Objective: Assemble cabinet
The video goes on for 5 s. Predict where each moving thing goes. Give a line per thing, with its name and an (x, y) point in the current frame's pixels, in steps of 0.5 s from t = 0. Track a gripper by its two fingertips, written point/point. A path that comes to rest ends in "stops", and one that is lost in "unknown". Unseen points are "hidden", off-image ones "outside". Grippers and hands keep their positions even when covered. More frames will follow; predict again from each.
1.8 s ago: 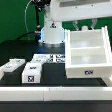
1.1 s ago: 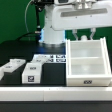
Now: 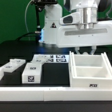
white cabinet body: (90, 72) (89, 75) (88, 76) stops
gripper: (82, 60)/(89, 59) (79, 67)/(85, 67) (76, 68)/(88, 67) (71, 59)/(93, 58) (66, 48)/(88, 47) (51, 48)/(71, 45) (48, 49)/(69, 45) (38, 51)/(57, 46) (34, 52)/(52, 47) (18, 53)/(33, 48) (5, 60)/(18, 53)

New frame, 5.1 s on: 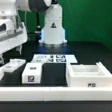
white cabinet door with handle: (13, 65) (13, 65) (13, 65) (13, 65) (13, 65) (12, 66) (10, 59) (32, 52) (48, 52) (61, 53) (67, 54)
gripper: (3, 62)/(16, 55) (4, 66)/(17, 58) (2, 65)/(13, 57) (2, 65)/(13, 58) (4, 67)/(15, 60) (8, 64)/(11, 62) (6, 58)/(8, 57) (33, 48)/(34, 47) (37, 50)/(38, 50) (59, 50)/(60, 50) (67, 50)/(68, 51)

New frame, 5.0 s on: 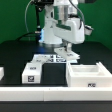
white cabinet door with handle: (67, 54) (72, 54) (76, 53) (79, 52) (82, 53) (86, 52) (85, 49) (85, 50) (85, 50) (85, 50) (81, 51)
gripper: (67, 50)/(68, 51) (75, 50)/(75, 51) (76, 50)/(76, 51) (81, 49)/(81, 50) (82, 49)/(83, 50) (87, 49)/(88, 50) (87, 46)/(87, 47) (87, 47)/(88, 49) (84, 45)/(85, 45) (85, 46)/(86, 47) (79, 50)/(79, 50)

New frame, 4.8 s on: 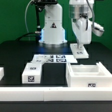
white cabinet door with handle: (79, 51) (83, 51) (88, 52) (86, 51) (86, 52) (86, 53) (86, 54) (86, 55) (86, 53) (87, 52) (89, 50)
gripper: (80, 47)/(80, 48) (80, 50)/(80, 50) (89, 48)/(89, 48) (88, 48)/(88, 49) (87, 48)/(88, 48) (86, 49)/(87, 50) (87, 50)/(87, 50) (87, 51)/(87, 52) (88, 49)/(88, 49) (88, 47)/(88, 48) (91, 45)/(91, 46)

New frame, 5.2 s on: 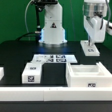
white cabinet door with handle: (90, 48) (90, 51) (81, 52) (76, 57) (82, 56) (82, 52) (84, 51) (87, 45) (87, 45) (89, 47) (92, 50)
gripper: (92, 45)/(92, 46) (91, 48)/(92, 48) (82, 49)/(82, 49) (77, 54)/(77, 54) (83, 53)/(83, 54) (84, 47)/(84, 48) (85, 47)/(85, 48) (89, 42)/(90, 43) (89, 42)/(89, 43) (92, 45)/(92, 46) (93, 47)/(94, 48)

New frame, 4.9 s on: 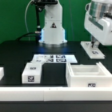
white cabinet body: (88, 76) (88, 76) (88, 76) (88, 76) (89, 76) (89, 76) (90, 76) (90, 76) (90, 76) (91, 76) (91, 76)
white cabinet door with handle: (93, 50) (90, 52) (86, 54) (85, 55) (88, 56) (89, 57) (91, 60) (92, 61) (92, 62) (95, 65) (98, 68)
gripper: (94, 46)/(95, 47) (90, 48)/(90, 49) (85, 50)/(86, 51) (86, 52)/(86, 52) (89, 52)/(89, 53) (90, 54)/(90, 54) (92, 55)/(93, 56) (93, 57)/(94, 58) (94, 58)/(95, 59) (98, 64)/(98, 64) (101, 66)/(102, 66)

